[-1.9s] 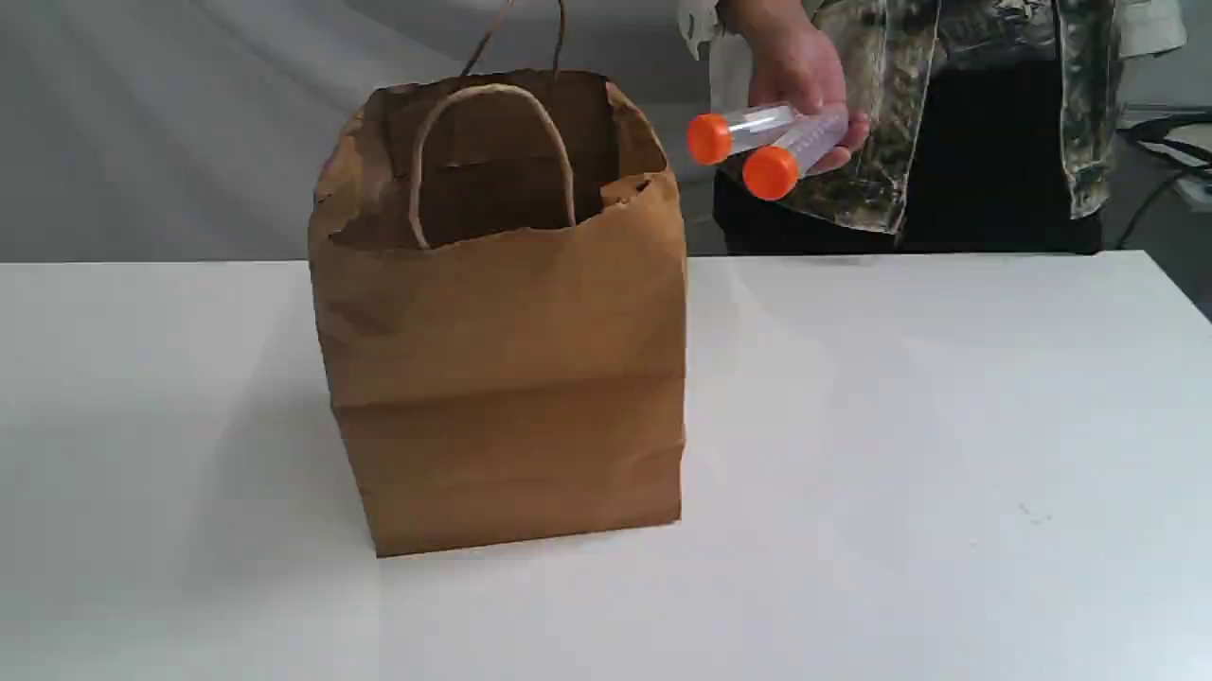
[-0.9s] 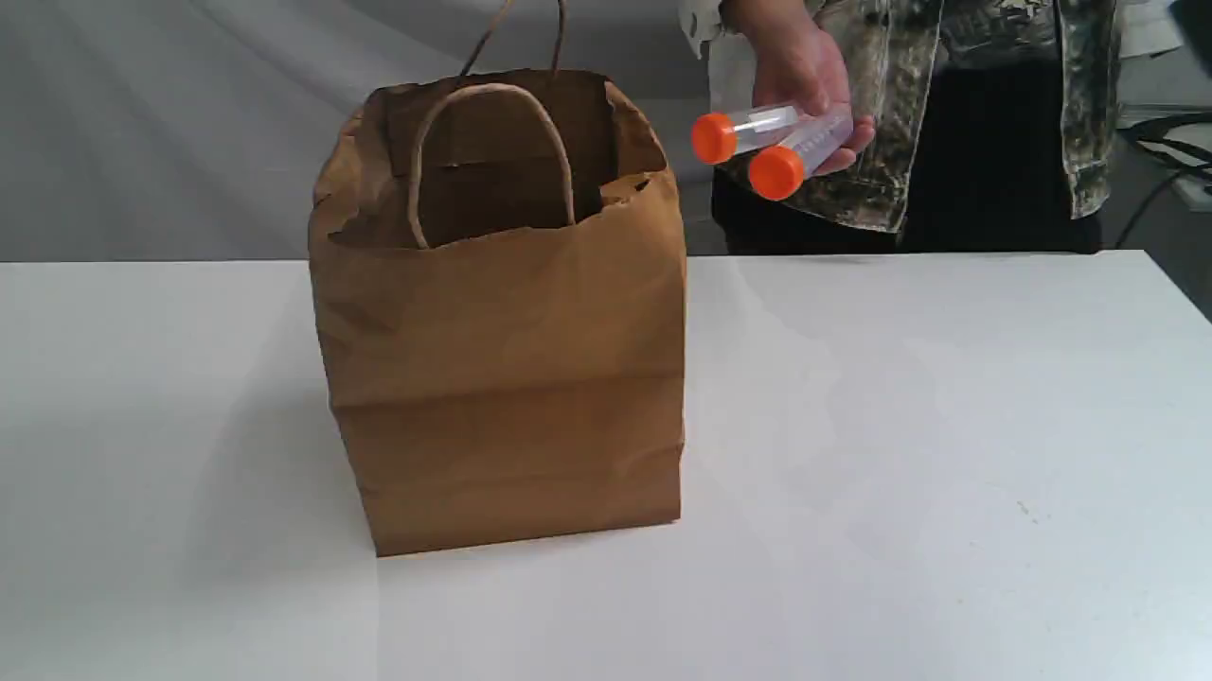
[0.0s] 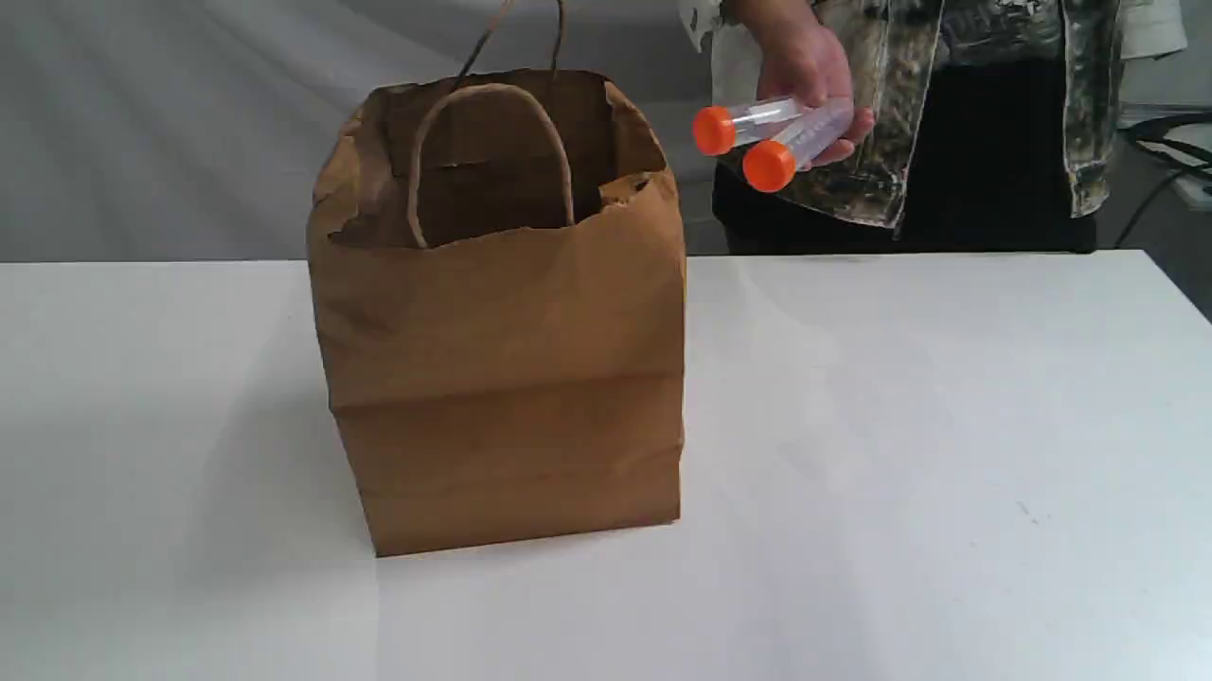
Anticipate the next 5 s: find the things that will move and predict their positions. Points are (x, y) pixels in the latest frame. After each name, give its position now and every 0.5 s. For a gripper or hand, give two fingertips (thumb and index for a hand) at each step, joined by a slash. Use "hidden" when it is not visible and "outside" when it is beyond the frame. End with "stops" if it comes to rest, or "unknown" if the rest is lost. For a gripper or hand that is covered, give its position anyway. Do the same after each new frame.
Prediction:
brown paper bag: (500, 312) (500, 312) (500, 312) (500, 312) (499, 312) (496, 310) (492, 309) (481, 302) (473, 297) (468, 296) (446, 281)
clear tube with orange cap: (754, 121) (761, 125) (764, 130) (767, 136) (769, 141) (769, 144) (769, 148) (770, 151) (808, 149) (838, 146) hidden
clear tube with orange cap: (797, 144) (807, 149) (809, 155) (811, 162) (812, 167) (811, 169) (809, 171) (811, 173) (821, 162) (832, 153) hidden
left gripper: outside outside outside outside outside outside outside outside (256, 76)/(343, 153) (336, 85)/(371, 128) outside
right gripper: outside outside outside outside (628, 30)/(641, 58) (606, 85)/(620, 111) (584, 141)/(598, 164) (576, 162)/(590, 184) (572, 162)/(589, 185) (568, 165)/(585, 188) (574, 185)/(589, 207)
hand on the left: (812, 102)/(810, 163) (822, 108)/(820, 166) (824, 113)/(823, 171) (826, 119)/(825, 176) (827, 124)/(828, 180) (825, 126)/(828, 181) (823, 129)/(829, 183) (824, 132)/(832, 185) (842, 121)/(840, 167) (856, 114)/(849, 155) outside

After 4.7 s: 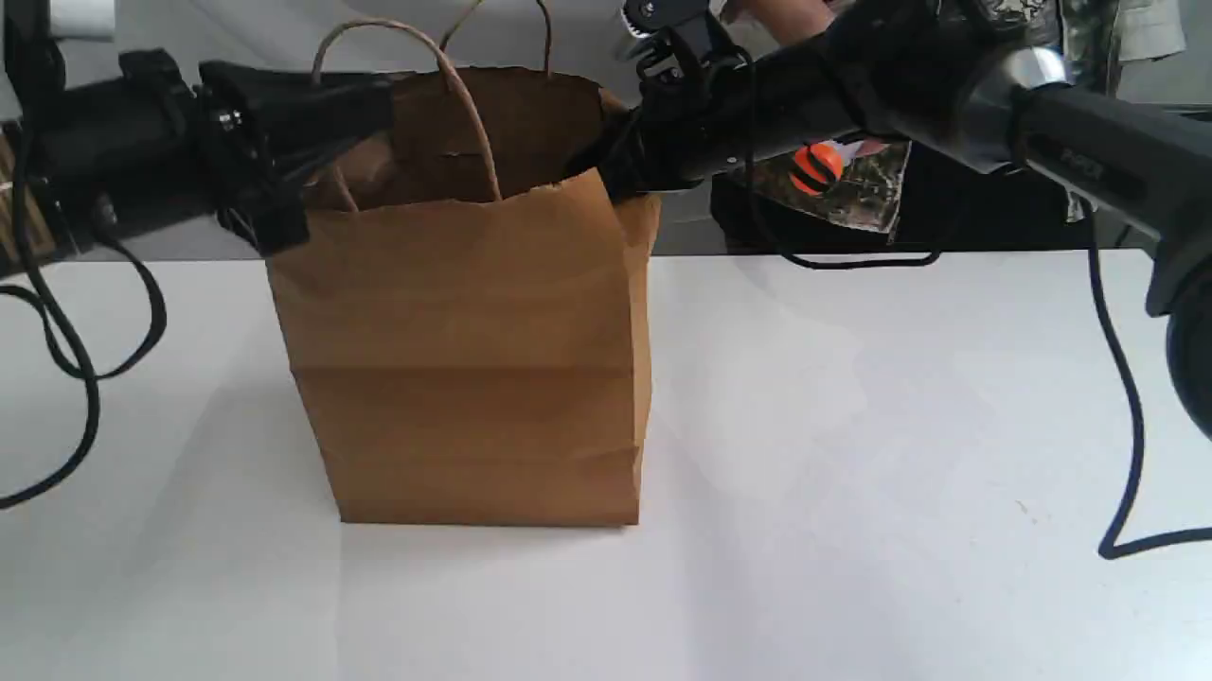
brown paper bag: (466, 295) (432, 272) (407, 254) (415, 258) (456, 243) (500, 223) (520, 236) (565, 252) stops
left gripper: (390, 91)/(390, 112) outside outside outside outside (462, 9)/(458, 31) (439, 11)/(436, 36) outside outside outside outside
right gripper: (566, 166)/(583, 189) (580, 198)/(593, 220) (592, 222)/(601, 243) (597, 218)/(606, 238) (605, 147)/(614, 168) (603, 80)/(613, 101) (597, 74)/(613, 99) (590, 50)/(617, 83) (636, 11)/(651, 34) outside outside
hand on the left: (858, 114)/(852, 155) outside outside (574, 49)/(610, 72) (648, 120)/(667, 146) (713, 202)/(697, 220) (725, 227)/(703, 233) outside outside outside outside

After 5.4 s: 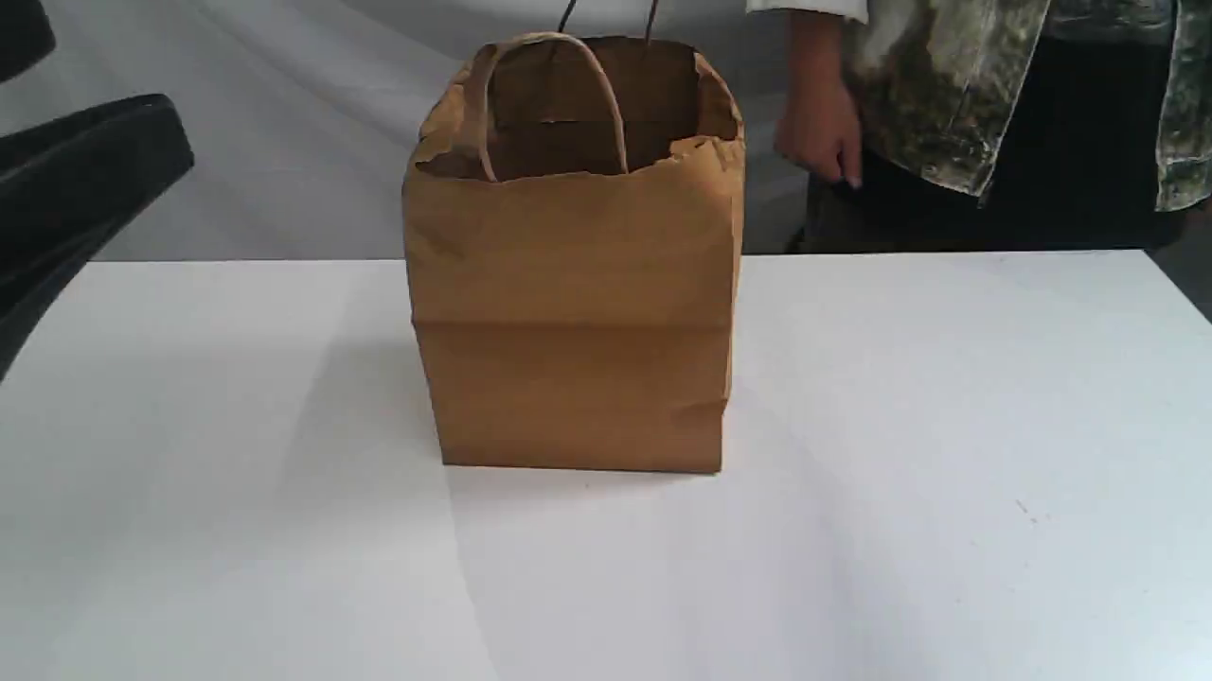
hand on the left: (856, 185)/(831, 180) (896, 165)/(871, 160) (926, 151)/(902, 145) (919, 154)/(897, 147) (921, 150)/(898, 144) (914, 154)/(893, 147) (917, 157)/(896, 149) (922, 157)/(901, 149) (917, 161)/(896, 153) (917, 164)/(896, 156) (931, 161)/(909, 157)

